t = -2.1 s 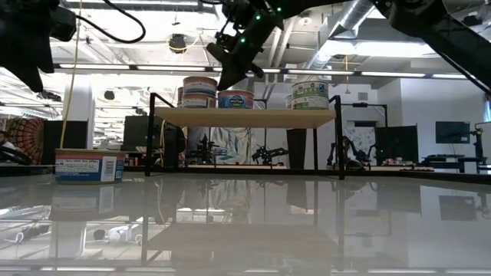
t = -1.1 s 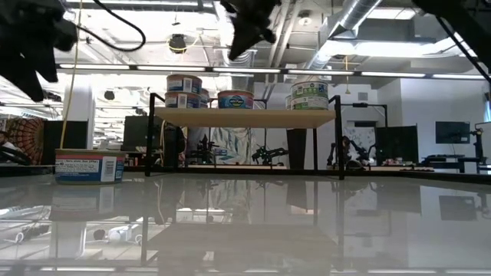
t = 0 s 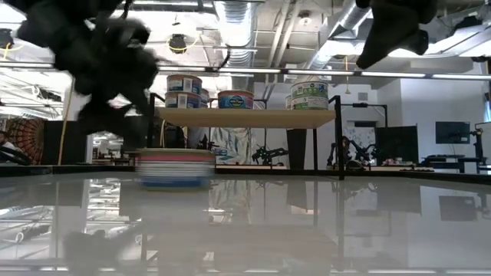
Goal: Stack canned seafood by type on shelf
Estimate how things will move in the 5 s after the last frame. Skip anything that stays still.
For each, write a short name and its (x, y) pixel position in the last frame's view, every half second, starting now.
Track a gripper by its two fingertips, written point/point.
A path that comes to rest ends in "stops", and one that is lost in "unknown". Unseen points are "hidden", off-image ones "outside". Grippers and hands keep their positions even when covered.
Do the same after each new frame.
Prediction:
blue and pink seafood can: (175, 169) (222, 171) (268, 173) (305, 174) (305, 174) (305, 174) (301, 174) (300, 171) (300, 169) (313, 166) (317, 164)
robot's left gripper: (141, 148)/(153, 127) (180, 120)/(197, 90) (225, 140)/(249, 111) (245, 174)/(276, 145) (247, 172)/(278, 141) (246, 173)/(277, 142) (246, 173)/(277, 142) (240, 178)/(275, 143) (244, 171)/(281, 132) (273, 196)/(310, 149) (279, 191)/(312, 146)
robot's right gripper: (360, 67)/(360, 68) (366, 104)/(368, 108) (361, 109)/(370, 124) (350, 141)/(368, 169) (328, 130)/(342, 154) (327, 137)/(343, 159) (318, 157)/(332, 176) (321, 161)/(327, 168) (327, 167)/(333, 174) (333, 171)/(337, 176) (342, 176)/(346, 182)

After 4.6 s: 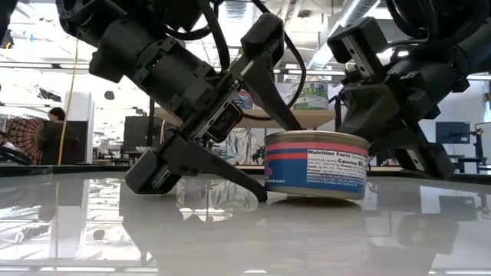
blue and pink seafood can: (316, 165) (317, 164) (319, 162) (320, 159) (321, 156) (322, 153) (323, 150) (321, 152) (318, 156) (323, 148) (314, 73)
robot's left gripper: (273, 195)/(310, 149) (280, 190)/(312, 147) (286, 185)/(314, 145) (287, 180)/(313, 142) (284, 184)/(311, 146) (282, 186)/(311, 147) (280, 191)/(316, 139) (299, 169)/(331, 111) (293, 174)/(316, 140) (301, 165)/(321, 132) (303, 88)/(312, 60)
robot's right gripper: (336, 173)/(340, 178) (339, 175)/(343, 180) (334, 172)/(338, 177) (344, 169)/(345, 170) (345, 169)/(346, 170) (344, 168)/(346, 170) (347, 171)/(348, 173) (339, 164)/(340, 165) (337, 161)/(338, 162) (348, 94)/(354, 106) (390, 88)/(393, 100)

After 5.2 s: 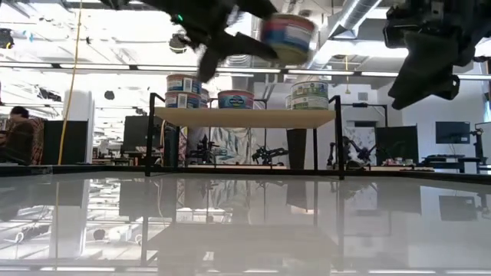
blue and pink seafood can: (288, 39) (258, 36) (246, 41) (199, 64) (198, 54) (195, 36) (192, 24) (191, 21) (197, 23) (205, 25) (213, 28)
robot's left gripper: (279, 53)/(286, 28) (240, 40)/(247, 20) (237, 49)/(247, 28) (190, 76)/(198, 53) (194, 63)/(200, 39) (193, 55)/(198, 29) (188, 39)/(191, 9) (188, 37)/(191, 7) (188, 41)/(191, 10) (188, 53)/(193, 11) (173, 41)/outside
robot's right gripper: (393, 97)/(395, 107) (387, 97)/(388, 107) (334, 67)/(342, 91) (261, 49)/(273, 98) (210, 31)/(219, 76) (205, 31)/(218, 75) (203, 6)/(210, 53) (198, 11)/(204, 47) (199, 15)/(204, 43) (200, 19)/(205, 48) (219, 21)/(224, 47)

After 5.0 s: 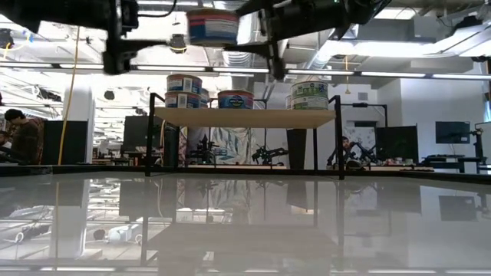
blue and pink seafood can: (213, 28) (248, 59) (234, 74) (238, 66) (227, 68) (227, 73) (228, 77) (229, 78) (231, 78) (231, 79) (233, 81)
robot's left gripper: (173, 41)/outside (158, 61)/(162, 21) (155, 65)/(160, 26) (155, 65)/(160, 26) (156, 66)/(161, 27) (154, 68)/(161, 30) stops
robot's right gripper: (219, 21)/(224, 47) (251, 51)/(258, 67) (237, 67)/(245, 81) (239, 58)/(248, 74) (229, 58)/(238, 73) (226, 68)/(235, 83) (230, 67)/(237, 83) (238, 74)/(247, 88) (232, 68)/(240, 83) (232, 69)/(241, 84) (234, 73)/(246, 90)

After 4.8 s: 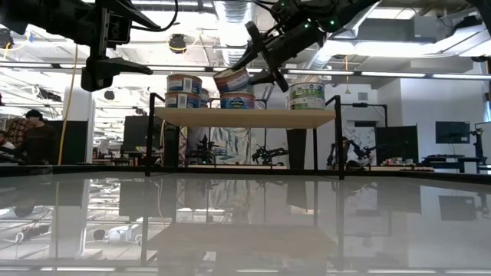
blue Wild Planet can: (237, 101) (237, 101) (237, 101) (237, 101) (237, 101) (235, 101) (226, 100) stops
robot's left gripper: (154, 70)/(160, 31) (154, 70)/(160, 31) (153, 72)/(160, 34) (153, 74)/(163, 38) (153, 78)/(166, 43) (139, 79)/(152, 46) (137, 78)/(150, 45) (138, 78)/(152, 46) (145, 78)/(162, 50) (14, 95)/(36, 88) outside
robot's right gripper: (232, 71)/(242, 85) (235, 73)/(249, 92) (239, 57)/(255, 80) (289, 33)/(307, 51) (286, 46)/(302, 62) (265, 80)/(266, 80) (249, 83)/(250, 84) (262, 81)/(262, 82) (315, 43)/(316, 43) (389, 47)/(390, 48) (405, 51)/(405, 53)

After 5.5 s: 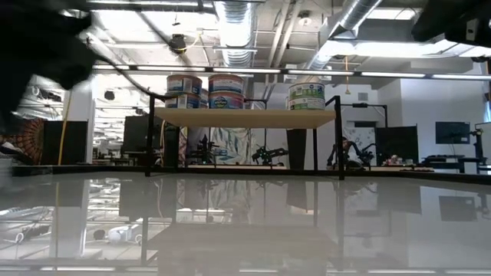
green Bumble Bee tuna can: (2, 173) (238, 176) (242, 176) (242, 176) (242, 176) (226, 176) (209, 176) (202, 172) (208, 161) stops
robot's left gripper: outside (219, 102)/(243, 57) (204, 116)/(233, 77) (175, 156)/(206, 125) (186, 160)/(214, 133) (177, 168)/(206, 144) (170, 176)/(201, 152) (180, 181)/(212, 154) (187, 174)/(218, 143) (165, 173)/(201, 137) (193, 188)/(229, 146)
robot's right gripper: (418, 38)/(418, 40) (409, 38)/(410, 40) (383, 83)/(390, 93) (305, 124)/(330, 143) (259, 147)/(280, 164) (251, 158)/(265, 172) (242, 163)/(254, 175) (235, 161)/(247, 173) (243, 169)/(245, 171) stops

